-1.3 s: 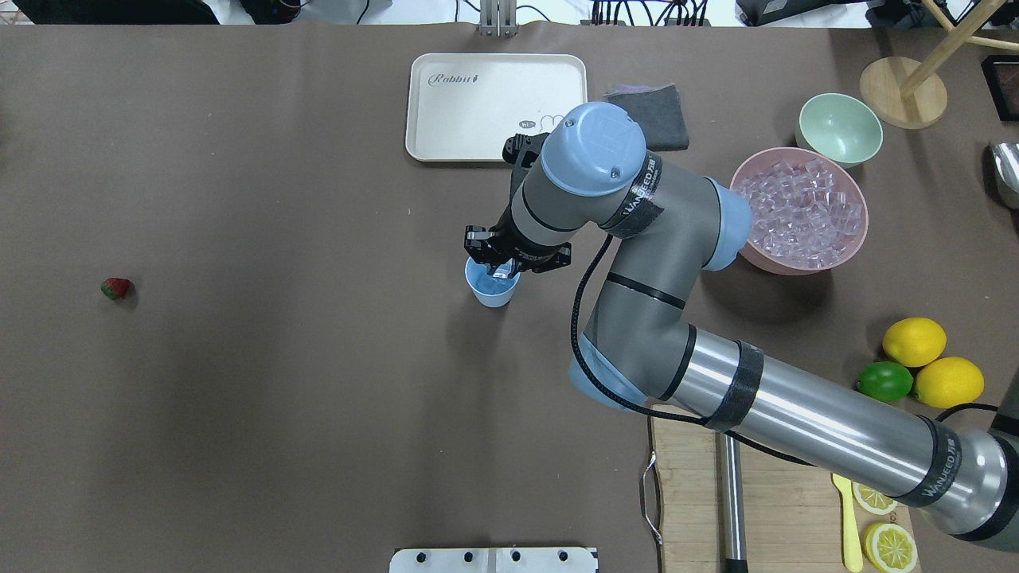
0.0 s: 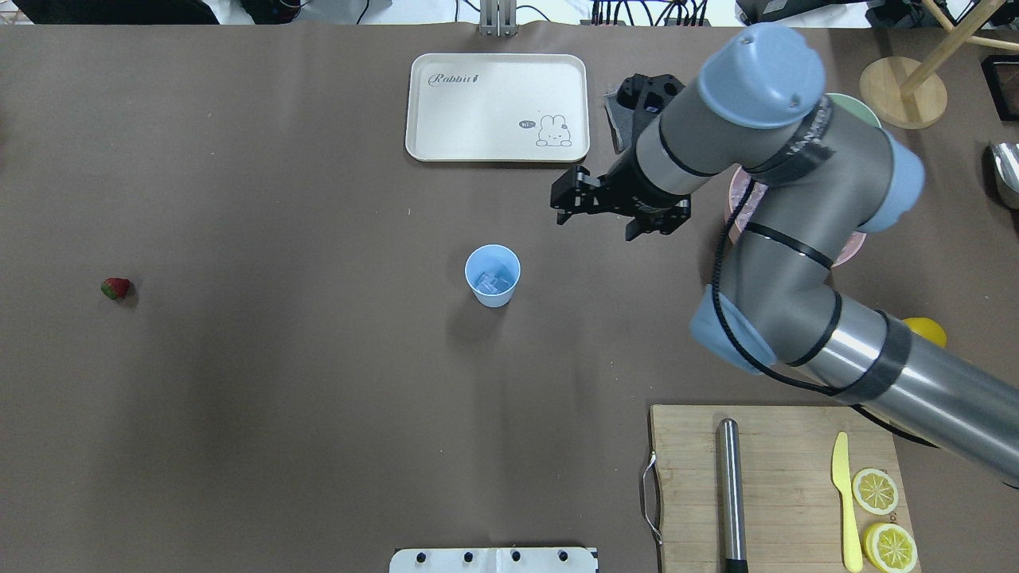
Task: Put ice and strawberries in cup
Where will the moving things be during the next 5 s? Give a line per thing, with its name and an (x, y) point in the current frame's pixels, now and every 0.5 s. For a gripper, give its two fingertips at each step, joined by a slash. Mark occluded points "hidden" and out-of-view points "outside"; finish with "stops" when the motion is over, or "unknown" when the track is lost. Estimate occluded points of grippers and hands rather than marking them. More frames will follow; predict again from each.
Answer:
red strawberry: (116, 288) (116, 288) (116, 288) (116, 288) (122, 277) (137, 248) (152, 218) (194, 180) (296, 185) (474, 236) (494, 245)
left gripper: outside (3, 194)/(3, 186) (47, 229)/(48, 220) (97, 268)/(99, 259) (135, 281)/(137, 272) (151, 250)/(153, 241) (167, 219)/(170, 210) (210, 177)/(213, 165) (311, 181)/(314, 169) (485, 228)/(490, 214) (508, 237)/(513, 224)
right gripper: (560, 221)/(629, 237) (642, 211)/(709, 224) (664, 208)/(731, 221) (679, 205)/(746, 218) (688, 204)/(755, 216) (688, 204)/(755, 216) (688, 204)/(755, 216) (688, 204)/(755, 216) (689, 201)/(756, 214) (694, 196)/(761, 208) (696, 194)/(763, 207)

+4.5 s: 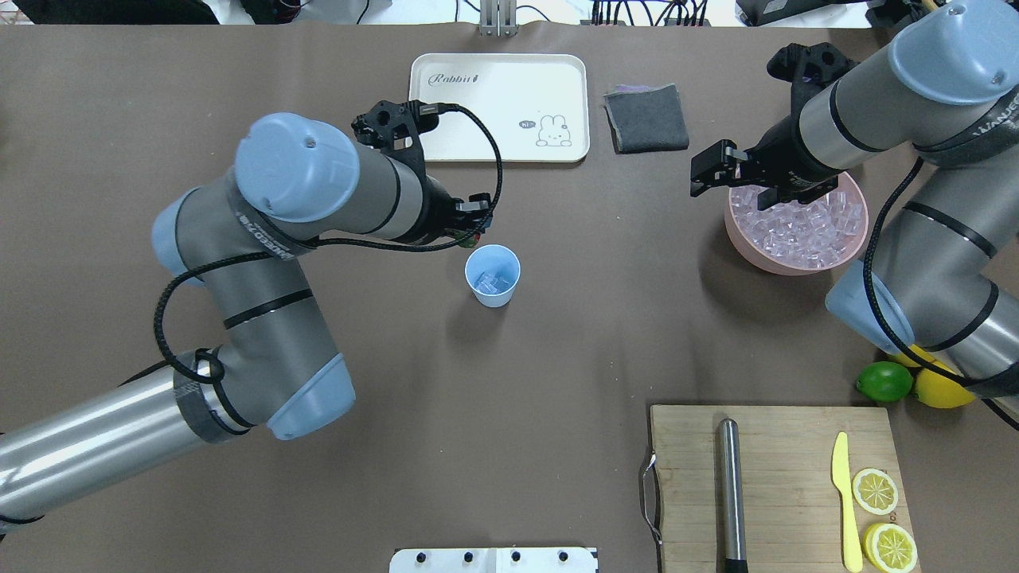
red strawberry: (473, 236) (493, 244) (495, 255) (492, 268) stops
left gripper: (484, 228)/(489, 213) (507, 236)/(512, 223) (512, 250)/(517, 236) (521, 254)/(525, 238) (443, 223)/(446, 205) (316, 174)/(319, 157) (190, 131)/(193, 113) outside outside outside outside
right gripper: (694, 196)/(761, 209) (696, 194)/(762, 207) (696, 194)/(763, 207) (697, 193)/(764, 206) (765, 194)/(830, 206) (870, 196)/(931, 207) (960, 197)/(1017, 209) outside outside outside outside

